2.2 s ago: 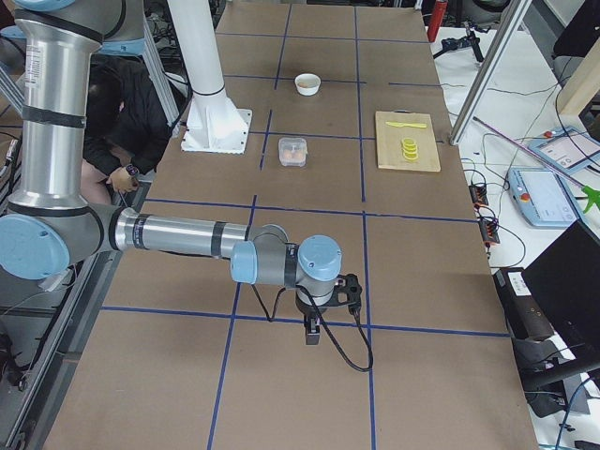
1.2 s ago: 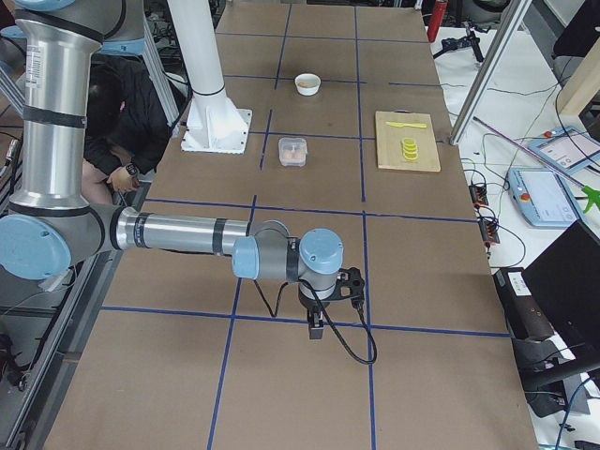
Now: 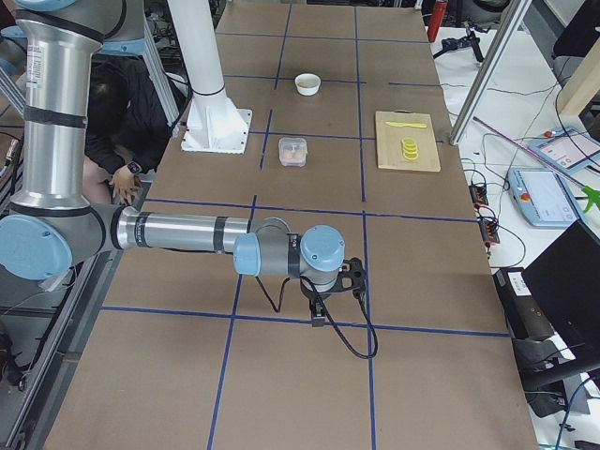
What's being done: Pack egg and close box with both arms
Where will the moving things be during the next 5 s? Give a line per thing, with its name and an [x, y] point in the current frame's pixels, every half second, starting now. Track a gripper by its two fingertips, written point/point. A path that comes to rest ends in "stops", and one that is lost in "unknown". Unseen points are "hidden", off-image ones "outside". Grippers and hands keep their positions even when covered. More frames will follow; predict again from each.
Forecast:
robot's left gripper: outside [352, 23]/[342, 29] [333, 54]/[322, 60] [321, 70]/[310, 74] [313, 79]/[303, 83] [310, 83]/[301, 87] [308, 84]/[299, 88] [307, 86]/[298, 90] [307, 87]/[299, 91] [306, 88]/[300, 90] [313, 78]/[306, 80]

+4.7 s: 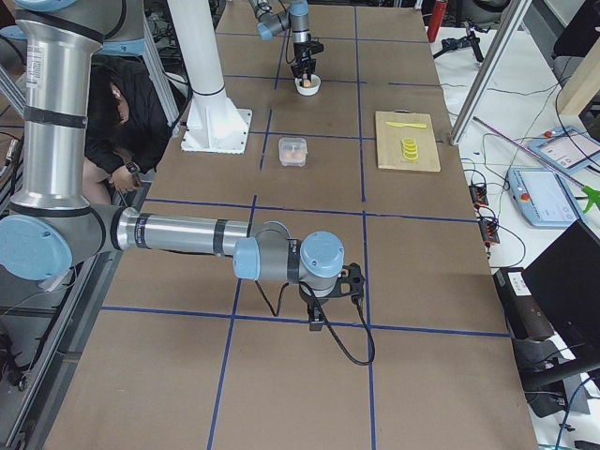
brown egg: [307, 83] [305, 92] [304, 101] [303, 110] [296, 121] [290, 131] [286, 139] [287, 142] stops
robot's left gripper: [307, 86]/[301, 88] [319, 75]/[311, 77] [324, 82]/[314, 83] [309, 111]/[298, 113] [292, 133]/[282, 135] [291, 138]/[280, 139] [291, 140]/[280, 141] [296, 135]/[275, 139] [312, 124]/[292, 128] [340, 90]/[323, 98] [363, 38]/[352, 48]

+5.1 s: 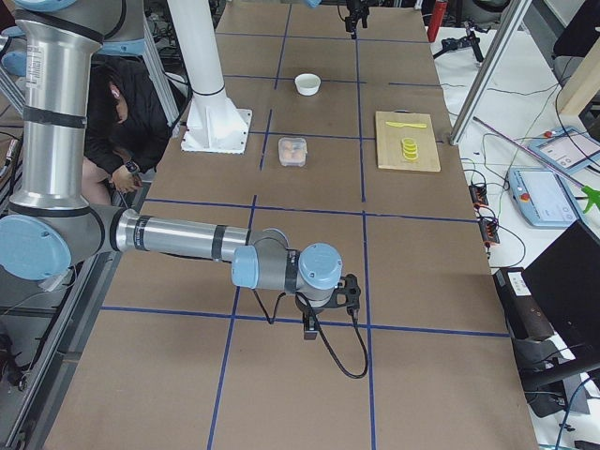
robot's left gripper: [362, 31]/[352, 41] [358, 1]/[354, 11] outside stops
robot's right gripper: [307, 297]/[307, 330] [319, 288]/[322, 321] [334, 276]/[340, 308] [341, 253]/[348, 281] [330, 227]/[332, 239] [305, 188]/[305, 188] [295, 147]/[295, 148] [301, 144]/[301, 146] [317, 185]/[317, 192] [332, 243]/[337, 267] [316, 290]/[320, 319]

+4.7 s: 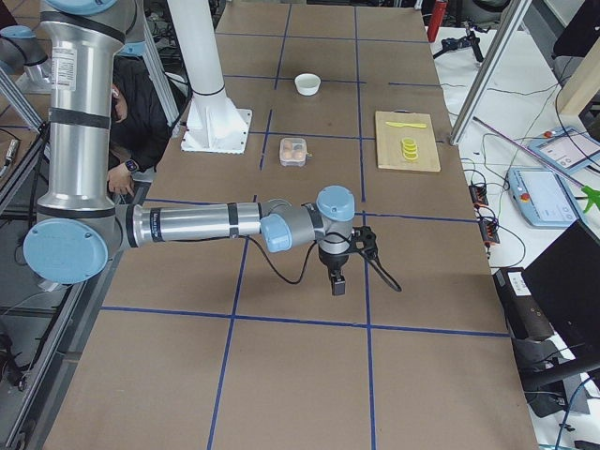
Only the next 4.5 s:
robot's right gripper: [328, 267]/[335, 294] [314, 296]/[317, 327] [320, 294]/[319, 328] [319, 301]/[317, 334] [312, 308]/[310, 342] stops

